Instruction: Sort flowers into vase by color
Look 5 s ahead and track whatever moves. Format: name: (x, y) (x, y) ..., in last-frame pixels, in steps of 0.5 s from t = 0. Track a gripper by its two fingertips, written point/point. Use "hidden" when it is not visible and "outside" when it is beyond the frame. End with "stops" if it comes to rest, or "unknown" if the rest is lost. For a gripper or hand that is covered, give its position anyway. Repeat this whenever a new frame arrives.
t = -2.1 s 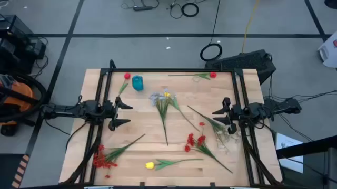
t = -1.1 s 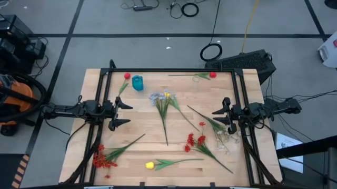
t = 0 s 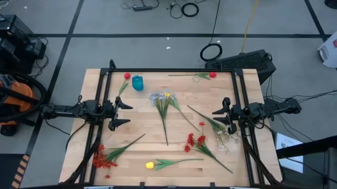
pale blue flower bunch: (163, 109) (163, 109) (163, 109) (163, 109) (163, 109) (163, 109) (163, 109) (163, 109) (163, 109) (160, 109) (155, 106)
robot's left gripper: (133, 109)/(131, 121) (133, 109)/(131, 121) (133, 109)/(131, 121) (133, 108)/(130, 120) (130, 96)/(134, 105) (139, 96)/(144, 103) (155, 97)/(162, 102) (161, 108)/(170, 112) (157, 113)/(166, 116) (153, 113)/(160, 116) (150, 111)/(151, 112)

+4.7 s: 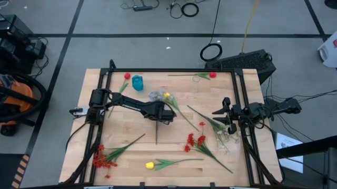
pale blue flower bunch: (159, 109) (153, 104) (156, 96) (149, 85) (143, 76) (138, 67) (132, 58) (132, 62) (132, 64) (133, 64) (135, 63)
robot's left gripper: (153, 113)/(157, 115) (148, 108)/(149, 109) (156, 103)/(156, 103) (155, 87)/(156, 88) (145, 69)/(145, 69) (136, 59)/(136, 59) (137, 60)/(137, 60) (137, 68)/(137, 68) (137, 69)/(139, 72) (136, 69)/(139, 74) (131, 74)/(135, 79)

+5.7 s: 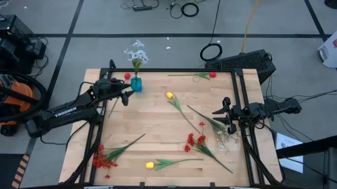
yellow tulip: (180, 109) (180, 109) (180, 109) (180, 109) (180, 109) (180, 109) (180, 109) (179, 107) (176, 103) (159, 96) (157, 96)
robot's left gripper: (132, 85)/(135, 91) (135, 96)/(138, 102) (137, 105)/(141, 110) (140, 107)/(144, 113) (142, 108)/(145, 113) (142, 108)/(146, 114) (142, 108)/(146, 114) (142, 108)/(146, 114) (145, 107)/(149, 112) (151, 100)/(154, 107) (153, 102)/(154, 110)
robot's right gripper: (213, 118)/(212, 114) (213, 118)/(212, 114) (213, 107)/(213, 104) (211, 101)/(213, 98) (209, 99)/(211, 96) (193, 97)/(196, 92) (181, 105)/(184, 99) (177, 109)/(181, 104) (177, 106)/(177, 105) (158, 95)/(158, 95) (159, 98)/(159, 97)

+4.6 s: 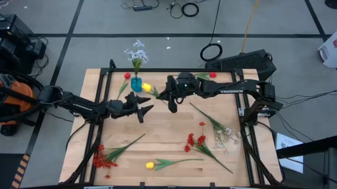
yellow tulip: (155, 94) (158, 97) (155, 101) (153, 100) (152, 97) (132, 74) (125, 64) (128, 64) (129, 66) (128, 72) (126, 76)
robot's left gripper: (151, 99)/(154, 105) (154, 102)/(155, 110) (157, 102)/(159, 110) (159, 105)/(159, 107) (156, 101)/(156, 101) (136, 78)/(136, 78) (128, 65)/(128, 65) (131, 65)/(131, 66) (131, 70)/(132, 70) (131, 72)/(134, 74) (126, 77)/(131, 80)
robot's right gripper: (157, 97)/(157, 97) (157, 101)/(157, 101) (154, 105)/(154, 105) (154, 105)/(154, 104) (161, 98)/(162, 94) (178, 107)/(180, 103) (183, 107)/(185, 104) stops

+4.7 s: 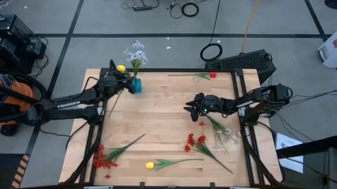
robot's left gripper: (130, 74)/(134, 76) (122, 78)/(127, 81) (117, 84)/(122, 86) (119, 94)/(123, 97) (119, 98)/(123, 101) (119, 97)/(123, 99) (116, 97)/(121, 99) (115, 98)/(120, 101) (117, 101)/(119, 102) (118, 103)/(119, 103) (114, 106)/(114, 106)

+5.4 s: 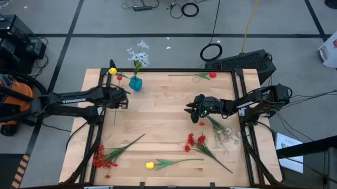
red tulip: (117, 97) (117, 89) (110, 79) (109, 74) (130, 77) (151, 80) (172, 85) (183, 88) (181, 89) (182, 91) (182, 92)
robot's left gripper: (117, 105)/(117, 105) (116, 100)/(116, 100) (111, 91)/(111, 91) (106, 85)/(106, 85) (115, 83)/(115, 83) (146, 92)/(146, 92) (172, 98)/(172, 98) (179, 101)/(179, 101) stops
robot's right gripper: (184, 109)/(186, 106) (184, 109)/(186, 106) (184, 109)/(186, 106) (185, 109)/(186, 106) (185, 109)/(186, 106) (183, 107)/(185, 103) (189, 102)/(190, 98) (187, 100)/(187, 96) (180, 98)/(180, 94) (180, 94)/(181, 91) (181, 93)/(181, 92)

